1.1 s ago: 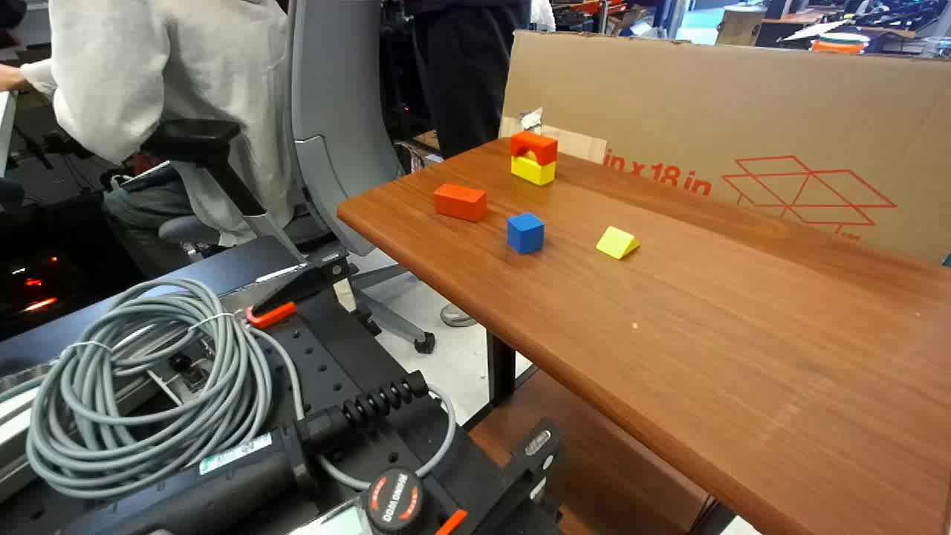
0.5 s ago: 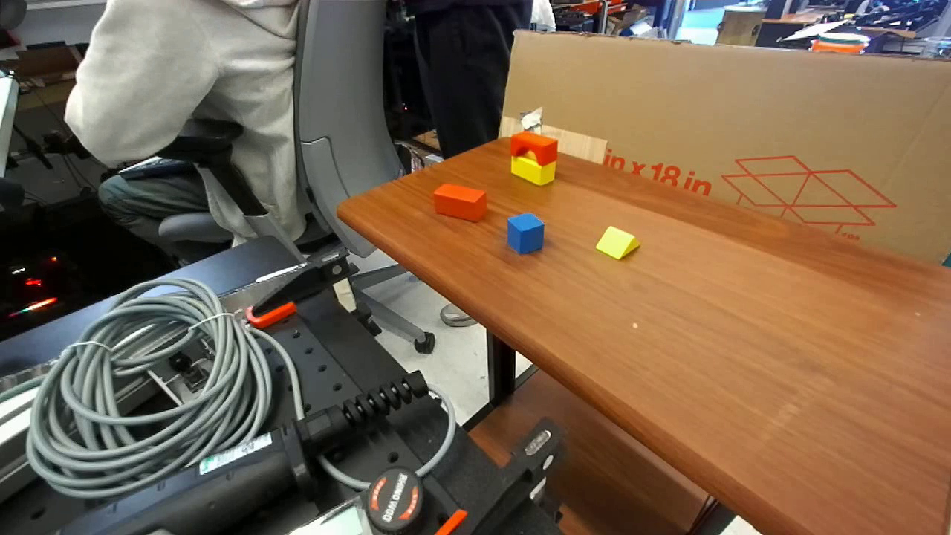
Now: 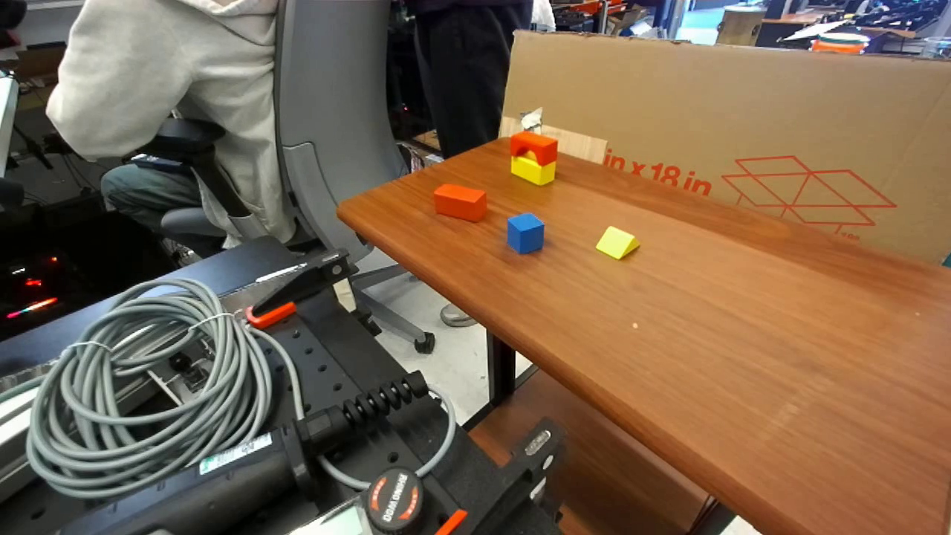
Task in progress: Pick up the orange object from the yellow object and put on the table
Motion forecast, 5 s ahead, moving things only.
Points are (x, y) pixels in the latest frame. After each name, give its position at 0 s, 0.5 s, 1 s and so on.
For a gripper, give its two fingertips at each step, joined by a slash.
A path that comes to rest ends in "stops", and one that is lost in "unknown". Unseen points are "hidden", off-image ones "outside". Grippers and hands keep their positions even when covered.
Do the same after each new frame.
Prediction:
orange arch block: (533, 147) (533, 147) (533, 147) (533, 147) (533, 147) (533, 147) (533, 147) (533, 147) (537, 145) (556, 154) (589, 177)
robot gripper: outside outside (488, 35)/(549, 50) (508, 67)/(568, 83) (512, 84)/(571, 101) (508, 101)/(565, 117) (504, 117)/(559, 133) (504, 129)/(557, 144) (513, 133)/(560, 146) (536, 144)/(579, 157) (567, 166)/(614, 181)

